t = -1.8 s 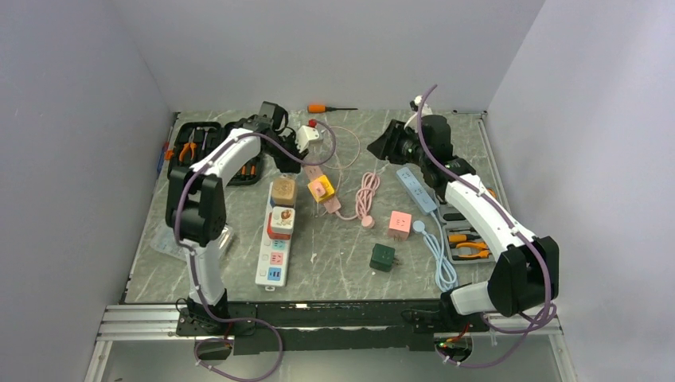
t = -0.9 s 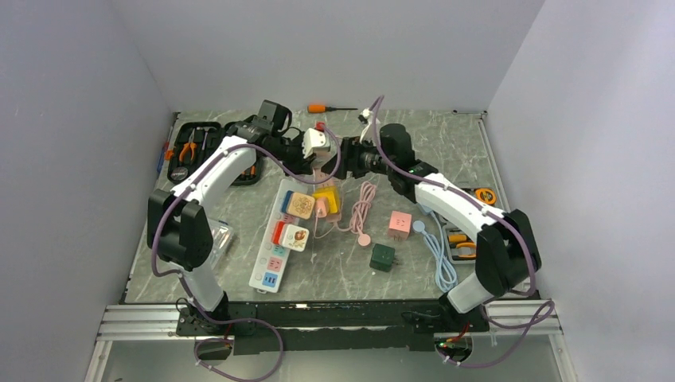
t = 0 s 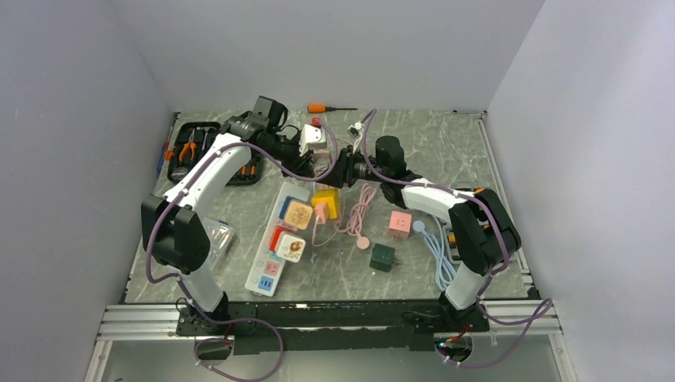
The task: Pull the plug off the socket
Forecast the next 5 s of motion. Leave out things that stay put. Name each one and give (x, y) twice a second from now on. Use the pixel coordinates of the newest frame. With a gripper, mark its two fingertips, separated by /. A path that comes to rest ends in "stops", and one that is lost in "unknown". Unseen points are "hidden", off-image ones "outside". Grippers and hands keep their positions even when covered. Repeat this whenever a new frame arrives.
yellow cube socket: (327, 203) (329, 207) (336, 209) (337, 210) (336, 211) (334, 211) (335, 212) (335, 213) (336, 208) (347, 195) (349, 195)
small pink plug: (321, 212) (323, 215) (327, 218) (330, 220) (329, 222) (327, 222) (327, 222) (329, 224) (331, 218) (335, 201) (338, 201)
pink power strip: (328, 190) (330, 188) (337, 187) (338, 187) (336, 187) (334, 187) (333, 188) (333, 190) (335, 187) (350, 183) (354, 182)
blue cube adapter: (292, 210) (293, 212) (298, 213) (299, 216) (299, 222) (306, 222) (306, 222) (307, 225) (307, 225) (314, 233) (300, 223)
tan cube adapter: (298, 215) (299, 217) (303, 219) (306, 223) (315, 238) (325, 231) (325, 232) (325, 235) (326, 235) (330, 242) (318, 232)
red cube adapter: (282, 240) (281, 241) (283, 241) (285, 243) (280, 248) (293, 249) (293, 249) (292, 251) (292, 251) (295, 257) (285, 249)
white cube adapter: (290, 247) (287, 249) (289, 249) (292, 254) (297, 265) (313, 256) (313, 257) (311, 260) (311, 262) (313, 267) (304, 258)
robot's left gripper: (316, 171)/(316, 175) (319, 168)/(318, 182) (322, 161)/(320, 180) (325, 167)/(324, 181) (326, 183)/(324, 189) (324, 174)/(322, 184) (321, 181)/(321, 182) (321, 185)/(320, 187) (320, 182)/(319, 185) (331, 195)/(330, 198) (308, 174)/(308, 177)
robot's right gripper: (316, 179)/(320, 177) (321, 181)/(324, 179) (328, 184)/(331, 181) (329, 185)/(332, 181) (326, 186)/(329, 183) (324, 187)/(327, 183) (323, 188)/(326, 184) (325, 190)/(327, 187) (324, 187)/(326, 184) (341, 171)/(345, 170) (347, 168)/(351, 167)

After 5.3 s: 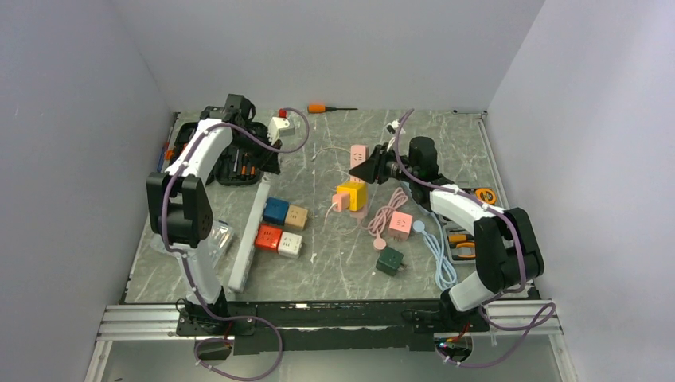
yellow cube socket: (352, 195) (356, 198) (352, 198) (351, 195) (350, 194) (348, 196) (345, 197) (336, 199) (332, 199) (330, 198) (334, 203)
small pink plug: (341, 202) (342, 202) (335, 202) (332, 200) (330, 199) (329, 200) (325, 200) (316, 201) stops
pink power strip: (359, 181) (364, 188) (361, 186) (360, 183) (359, 181) (359, 184) (358, 185) (350, 186) (347, 187) (344, 187) (349, 193)
robot's left gripper: (279, 169)/(280, 171) (263, 161)/(274, 174) (287, 145)/(298, 162) (333, 179)/(340, 195) (349, 184)/(356, 197) (350, 194)/(359, 206) (348, 195)/(356, 204) (336, 195)/(344, 204) stops

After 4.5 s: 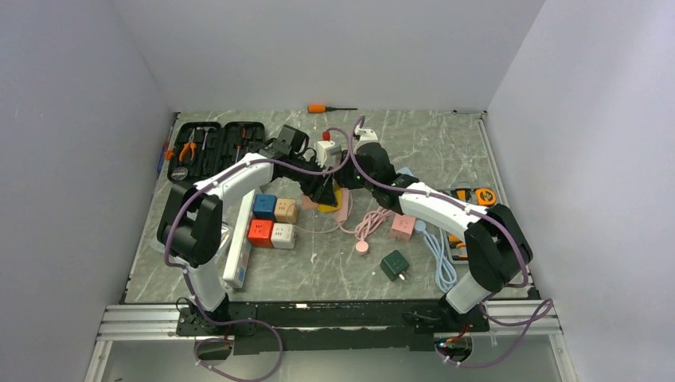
yellow cube socket: (330, 198) (334, 204) (341, 208) (341, 197) (338, 185) (339, 186) (336, 190) (332, 193) (334, 189) (342, 152) (347, 128)
small pink plug: (310, 202) (313, 205) (319, 208) (318, 198) (316, 188) (317, 189) (312, 192) (311, 198) (314, 195) (320, 162) (325, 141)
pink power strip: (344, 187) (349, 194) (360, 197) (359, 182) (354, 169) (354, 169) (365, 169) (360, 175) (350, 174) stops
robot's left gripper: (330, 196)/(337, 206) (335, 195)/(341, 206) (348, 207)/(350, 216) (337, 189)/(344, 198) (339, 180)/(346, 189) (340, 182)/(347, 189) (337, 185)/(342, 193) (333, 186)/(338, 194) (334, 195)/(340, 203) (346, 139)/(350, 150) (351, 123)/(354, 134)
robot's right gripper: (338, 174)/(346, 174) (342, 173)/(350, 172) (352, 181)/(379, 179) (365, 203)/(391, 201) (343, 214)/(367, 209) (339, 201)/(354, 198) (355, 198)/(363, 197) (357, 204)/(368, 203) (352, 215)/(376, 212) (363, 210)/(387, 211) (345, 204)/(368, 196)

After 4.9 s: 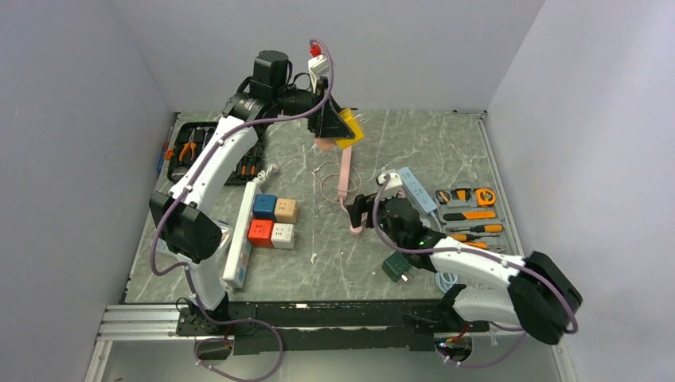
yellow cube socket: (348, 129) (340, 124) (330, 117) (319, 114) (311, 102) (307, 86) (323, 170) (329, 233) (331, 224) (332, 216) (331, 218)
small pink plug: (326, 141) (318, 137) (309, 132) (311, 137) (316, 126) (331, 101) (331, 188) (328, 249) (334, 239) (340, 230) (340, 231)
pink power strip: (345, 173) (345, 172) (340, 172) (329, 178) stops
robot's left gripper: (351, 124)/(354, 134) (344, 118)/(347, 128) (334, 112)/(337, 122) (317, 110)/(323, 124) (311, 101)/(317, 118) (309, 77)/(315, 98) (321, 176)/(326, 189) (324, 234)/(326, 249) (325, 224)/(329, 240) (316, 201)/(322, 218) (284, 169)/(289, 187)
robot's right gripper: (348, 205)/(371, 198) (333, 190)/(348, 183) (364, 153)/(365, 153) (383, 81)/(384, 81) (383, 76)/(384, 76) (412, 25)/(412, 24) (369, 167)/(369, 167) (375, 226)/(387, 225) (379, 225)/(403, 224) (387, 204)/(412, 204) (342, 208)/(371, 200)

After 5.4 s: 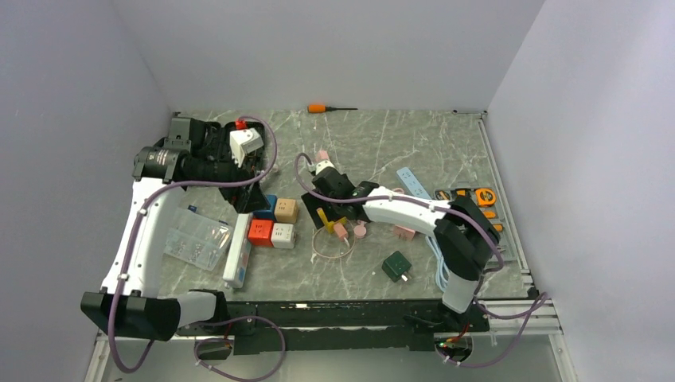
yellow cube socket: (330, 218) (331, 218) (322, 207) (342, 231) (358, 259) (344, 253) stops
small pink plug: (341, 231) (337, 232) (321, 223) (335, 246) (349, 272) (335, 268) stops
robot's left gripper: (256, 184)/(271, 205) (246, 186)/(264, 208) (238, 189)/(258, 215) (241, 192)/(260, 218) (243, 192)/(261, 219) (244, 192)/(262, 217) (244, 192)/(262, 218) (244, 194)/(261, 220) stops
robot's right gripper: (318, 219)/(343, 206) (316, 218)/(333, 209) (305, 194)/(325, 194) (351, 222)/(371, 231) (353, 250)/(370, 260) (331, 243)/(355, 256) (330, 229)/(353, 229) (362, 235)/(362, 235) (375, 253)/(375, 253) (351, 224)/(352, 224) (345, 227)/(345, 227)

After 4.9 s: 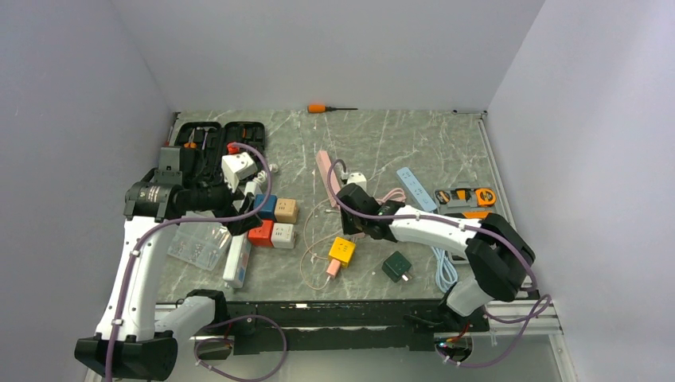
yellow cube socket: (342, 251) (341, 252) (340, 254) (339, 255) (339, 256) (337, 261) (336, 267) (333, 271) (331, 275) stops
small pink plug: (333, 268) (332, 270) (330, 272) (329, 272) (329, 272) (325, 276) (321, 280) (317, 281) stops
robot's right gripper: (345, 224)/(346, 223) (347, 227)/(347, 227) (355, 250)/(356, 250) (352, 241)/(353, 241) (346, 234)/(346, 234) (350, 247)/(350, 247) (349, 262)/(350, 262) (346, 271)/(358, 261) (331, 285)/(339, 252) (334, 294)/(331, 261) (330, 293)/(326, 265)

